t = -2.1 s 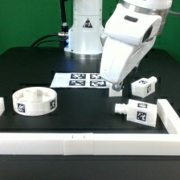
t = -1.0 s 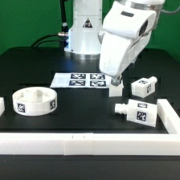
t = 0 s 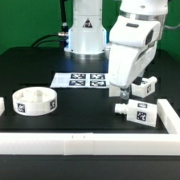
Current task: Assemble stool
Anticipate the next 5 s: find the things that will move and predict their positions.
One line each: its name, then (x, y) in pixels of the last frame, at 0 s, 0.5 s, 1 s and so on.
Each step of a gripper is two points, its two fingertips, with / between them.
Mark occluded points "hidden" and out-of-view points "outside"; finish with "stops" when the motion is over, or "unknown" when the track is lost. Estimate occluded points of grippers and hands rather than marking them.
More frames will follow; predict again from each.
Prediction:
white stool leg: (138, 112) (138, 112) (138, 112) (127, 106) (103, 93) (87, 87) (78, 86) (77, 88) stops
gripper: (126, 97)/(136, 85) (129, 101)/(139, 89) (135, 115)/(141, 102) (135, 111)/(137, 105) (98, 83)/(103, 79) (83, 86)/(90, 82) (71, 84)/(79, 80) (70, 86)/(78, 82) (63, 85)/(80, 77) (58, 83)/(74, 74) (45, 91)/(62, 80)

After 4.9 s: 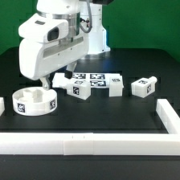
round white stool seat: (35, 101) (35, 101) (35, 101) (44, 106) (54, 110) (70, 113) (100, 120) (98, 120) (136, 125) (143, 127) (142, 126)
gripper: (48, 89)/(65, 79) (46, 92)/(62, 82) (45, 100)/(61, 89) (46, 101)/(60, 92) (59, 97)/(59, 97) (73, 98)/(73, 98) (103, 107)/(104, 106) (101, 107)/(101, 107) (135, 112)/(135, 111) (143, 114)/(143, 113) (142, 118)/(143, 108)

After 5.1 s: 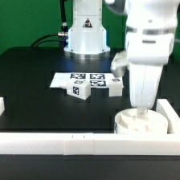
white stool leg: hidden (144, 87) (144, 87) (144, 87) (144, 87) (144, 87) (144, 87) (144, 87) (144, 87) (144, 87) (143, 81)
gripper: (143, 113)/(144, 100) (141, 99)/(154, 89) (126, 88)/(154, 84) (125, 88)/(154, 84) (129, 83)/(158, 83) (126, 77)/(154, 79) (127, 76)/(153, 79) (125, 76)/(149, 80) (136, 73)/(158, 78) (133, 77)/(154, 85) (135, 82)/(155, 89)

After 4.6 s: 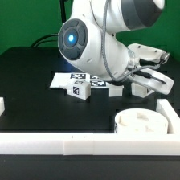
white stool leg: (144, 87) (143, 80) (143, 72) (143, 66) (145, 63) (148, 60) (162, 58) (147, 71) (143, 86) (138, 94) (137, 100)
gripper: (133, 79)/(154, 86) (136, 82)/(154, 89) (140, 78)/(151, 81) (139, 67)/(151, 68) (138, 56)/(153, 55) (141, 61)/(158, 60) (152, 62)/(170, 59) (137, 72)/(155, 70) (130, 90)/(148, 89) (127, 95)/(145, 93) (125, 102)/(144, 100)

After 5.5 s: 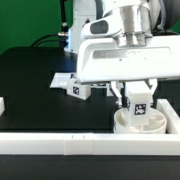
round white stool seat: (140, 125) (140, 125) (141, 126) (141, 126) (141, 125) (144, 125) stops
white stool leg: (136, 106) (138, 106) (138, 107) (139, 107) (141, 106) (150, 108) (158, 110) (161, 110) (165, 111) stops
gripper: (125, 107)/(143, 106) (127, 109)/(145, 108) (121, 107)/(155, 104) (122, 108)/(159, 102) (132, 105)/(154, 102) (141, 106)/(160, 108) (150, 105)/(163, 110) (162, 105)/(164, 112) (159, 90)/outside (156, 93)/outside (154, 96)/outside

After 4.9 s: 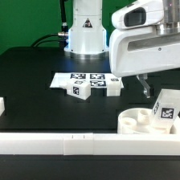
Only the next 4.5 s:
white stool leg: (165, 111) (165, 111) (166, 111) (166, 111) (162, 112) (162, 112) (161, 112) (159, 111) (159, 111) (157, 111)
gripper: (154, 96)/outside (167, 98)/outside (170, 104)/(172, 92) (170, 111)/(166, 99) (160, 108)/(171, 103) (159, 107)/(176, 105) (152, 105)/(172, 107) (153, 103)/(166, 108) (156, 102)/(163, 107) (160, 101)/(162, 108)

